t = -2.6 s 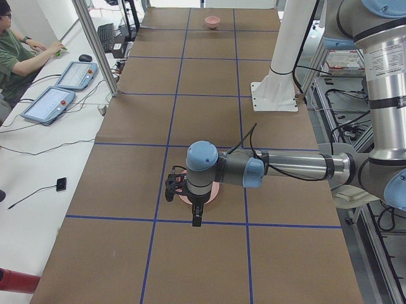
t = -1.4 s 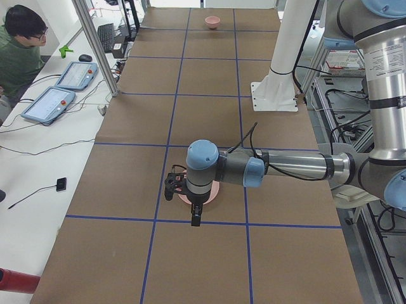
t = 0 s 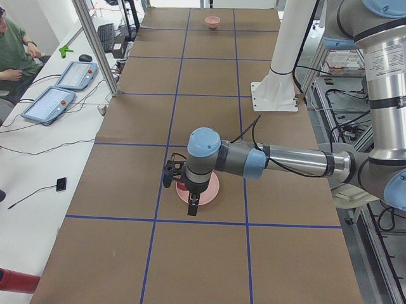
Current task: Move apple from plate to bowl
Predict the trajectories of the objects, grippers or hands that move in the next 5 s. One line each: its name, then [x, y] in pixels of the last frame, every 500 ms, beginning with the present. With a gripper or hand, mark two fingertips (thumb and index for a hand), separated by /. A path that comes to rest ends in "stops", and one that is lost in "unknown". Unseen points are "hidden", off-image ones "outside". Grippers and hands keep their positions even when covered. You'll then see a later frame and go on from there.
pink bowl: [213, 22] [213, 22] [213, 22] [213, 22] [213, 22] [213, 23] [209, 23] [192, 26] [182, 37] [182, 64] [189, 76]
hand on the left: [21, 72]/[22, 75] [24, 76]/[25, 80] [26, 81]/[28, 84] [28, 84]/[31, 87] [28, 83]/[31, 86] [28, 83]/[32, 85] stops
hand on the right: [32, 56]/[37, 58] [51, 51]/[57, 53] [71, 47]/[77, 49] [83, 45]/[88, 48] [75, 49]/[78, 53] [71, 46]/[72, 50] [68, 44]/[67, 47] [66, 42]/[66, 46] [58, 38]/[58, 40] [43, 30]/[42, 25] [26, 23]/[24, 15]
robot's right gripper: [212, 8]/[211, 4] [213, 13]/[211, 9] [213, 16]/[211, 11] [214, 18]/[212, 14] [215, 19]/[213, 15] [215, 20]/[214, 18] [208, 19]/[208, 19] [191, 18]/[191, 18] [177, 40]/[177, 40] [187, 64]/[187, 64] [192, 73]/[192, 73]

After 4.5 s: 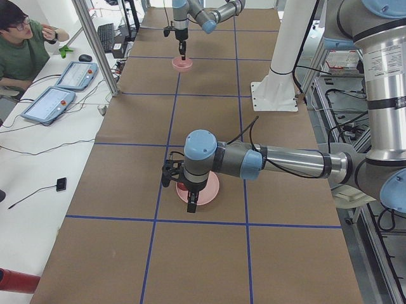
pink bowl: [182, 64] [189, 76] [191, 82] [191, 85] [192, 88] stops
hand on the left: [29, 81]/[33, 84] [29, 80]/[33, 83] [29, 80]/[33, 83] [30, 81]/[33, 84] [30, 82]/[34, 84] [30, 82]/[34, 84] [30, 82]/[34, 84] [26, 69]/[31, 72] [22, 50]/[29, 54] outside outside
hand on the right: [43, 30]/[42, 25] [27, 23]/[25, 16] [27, 34]/[26, 28] [36, 54]/[37, 52] [45, 74]/[49, 77] [44, 72]/[49, 77] [39, 62]/[43, 67] [26, 52]/[31, 58] [16, 50]/[22, 56] outside outside
robot's left gripper: [191, 210]/[194, 188] [191, 210]/[194, 188] [191, 209]/[193, 187] [191, 210]/[193, 188] [189, 207]/[192, 185] [176, 182]/[177, 161] [182, 161]/[183, 144] [176, 177]/[178, 160] [176, 183]/[178, 166] [179, 184]/[181, 167] [182, 186]/[184, 170]
robot's right gripper: [186, 64]/[186, 63] [192, 73]/[192, 73] [193, 81]/[193, 80] [193, 83]/[193, 82] [187, 79]/[188, 73] [176, 56]/[177, 49] [175, 36]/[176, 30] stops

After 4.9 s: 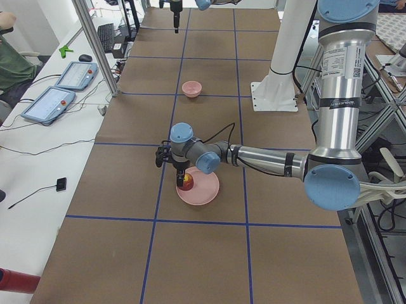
red apple: [185, 182] [185, 181] [185, 180] [185, 170] [183, 138] [182, 107] [185, 98] [187, 89] [189, 84] [190, 86] [191, 88]
hand on the left: outside outside outside outside outside [15, 39]/[19, 45] [20, 45]/[25, 51] [26, 51]/[31, 58] [29, 55]/[34, 61] stops
hand on the right: outside outside outside outside outside [10, 55]/[14, 61] [16, 61]/[20, 67] [22, 68]/[26, 73] [26, 72]/[29, 77] stops
robot's left gripper: [181, 186]/[183, 169] [185, 188]/[187, 172] [186, 190]/[188, 174] [186, 180]/[188, 167] [184, 149]/[185, 136] [184, 111]/[183, 101] [185, 93]/[182, 84] [189, 88]/[186, 79] [193, 89]/[190, 80] [193, 89]/[190, 81] [192, 88]/[188, 78]

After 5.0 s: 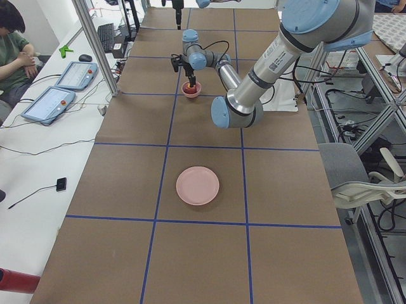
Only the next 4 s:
robot's left gripper: [192, 88]/[188, 78] [190, 91]/[188, 79] [177, 109]/[180, 97] [156, 143]/[163, 131] [155, 183]/[161, 166] [157, 216]/[163, 195] [163, 219]/[166, 197] [165, 222]/[168, 199] [165, 223]/[168, 200]
robot's right gripper: [180, 30]/[180, 24] [176, 29]/[177, 22] [174, 20]/[175, 14] [178, 9]/[179, 5] [186, 6]/[187, 2] [189, 5]/outside [190, 6]/[191, 1] [192, 3]/outside [194, 4]/outside

